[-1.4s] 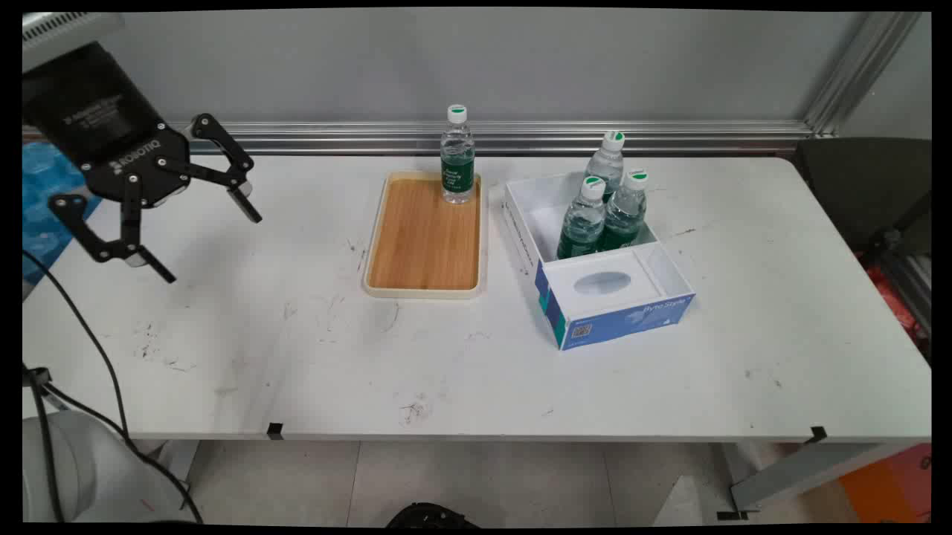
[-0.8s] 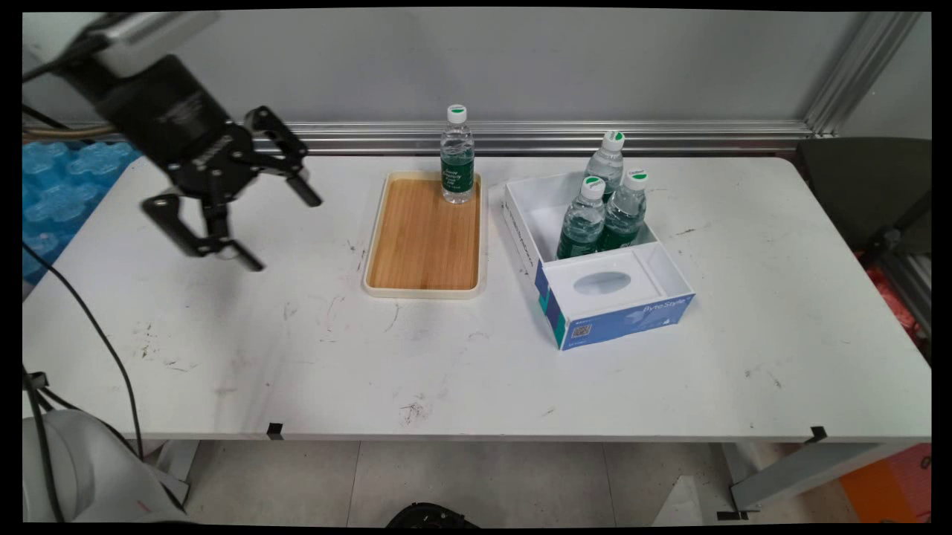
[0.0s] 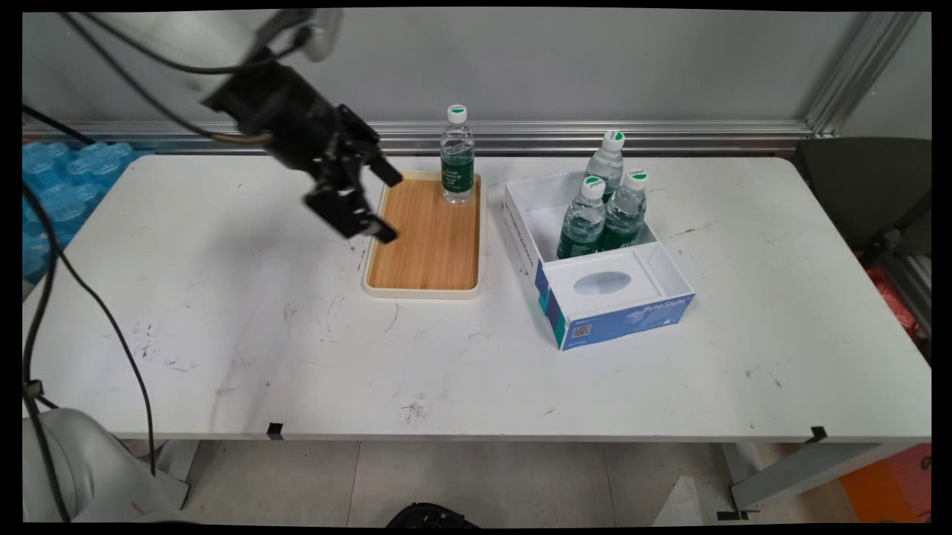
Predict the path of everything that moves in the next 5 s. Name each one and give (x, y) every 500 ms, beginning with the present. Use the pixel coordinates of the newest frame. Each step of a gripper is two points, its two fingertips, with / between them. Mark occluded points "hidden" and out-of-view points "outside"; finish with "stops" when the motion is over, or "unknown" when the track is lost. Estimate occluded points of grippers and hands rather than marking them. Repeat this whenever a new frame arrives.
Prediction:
water bottle with green label: (582, 227) (582, 227) (582, 227) (582, 227) (582, 227) (582, 227) (582, 226) (581, 207) (577, 165) (510, 139) (438, 145)
black two-finger gripper: (393, 238)/(399, 180) (456, 231)/(466, 201) (515, 226)/(529, 219) (552, 238)/(560, 226) (577, 243)/(582, 224) (592, 245)/(595, 221) (595, 241)/(598, 221) (593, 220)/(598, 202) (589, 178)/(595, 162) (517, 152)/(524, 137) (451, 159)/(454, 136)

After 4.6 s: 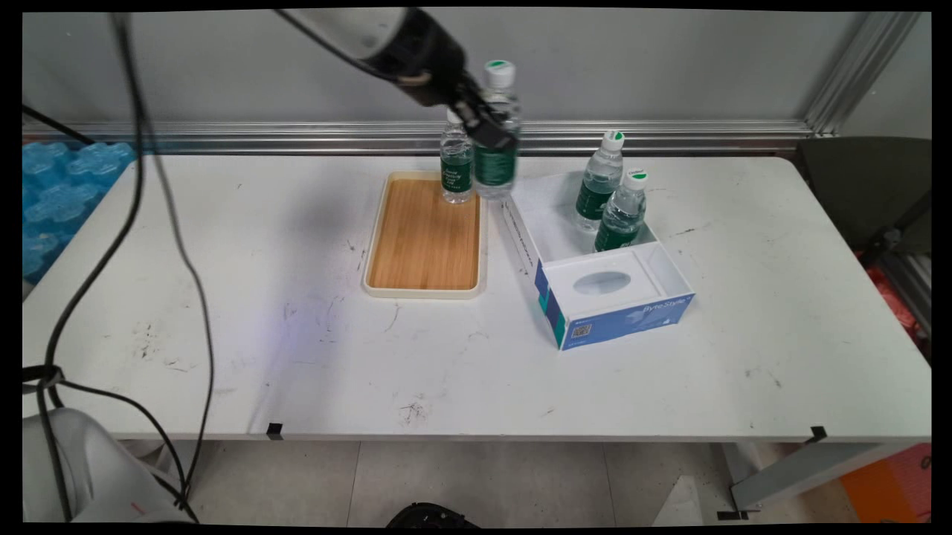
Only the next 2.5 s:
water bottle with green label: (497, 134) (428, 149) (418, 175) (431, 200) (444, 216) (449, 221)
black two-finger gripper: (503, 147)/(510, 132) (441, 162)/(444, 138) (430, 189)/(433, 163) (441, 211)/(444, 186) (454, 227)/(457, 202) (460, 233)/(463, 208)

